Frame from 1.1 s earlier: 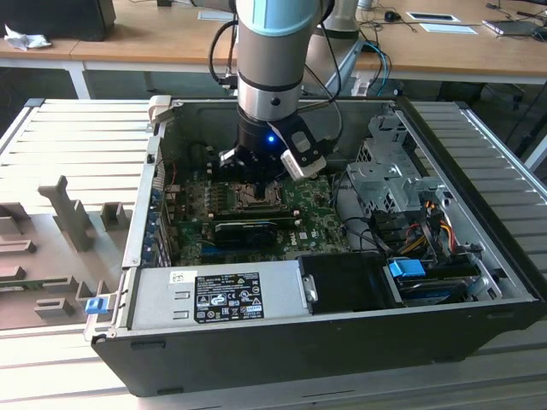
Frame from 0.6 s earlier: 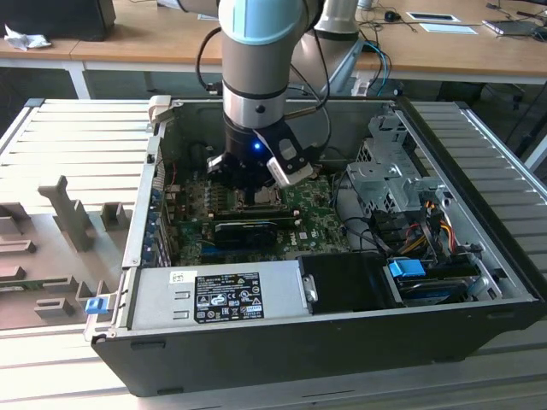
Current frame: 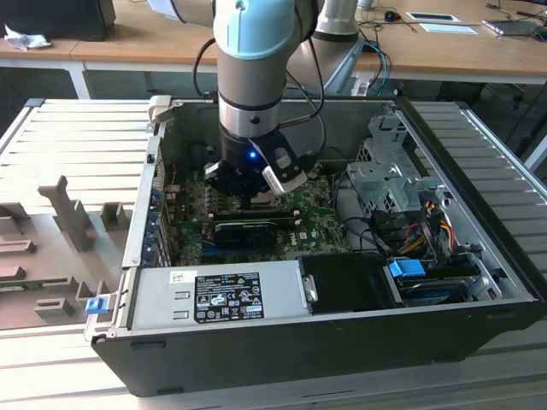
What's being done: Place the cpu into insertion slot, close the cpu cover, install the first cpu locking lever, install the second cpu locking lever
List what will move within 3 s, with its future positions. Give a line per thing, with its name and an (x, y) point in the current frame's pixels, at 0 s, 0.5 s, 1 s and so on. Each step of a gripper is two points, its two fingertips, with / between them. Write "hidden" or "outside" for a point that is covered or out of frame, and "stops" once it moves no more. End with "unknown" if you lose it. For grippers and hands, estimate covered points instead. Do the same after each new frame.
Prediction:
gripper: (247, 214)/(246, 214) (244, 213)/(244, 213) (241, 215)/(240, 215) (238, 214)/(238, 215) stops

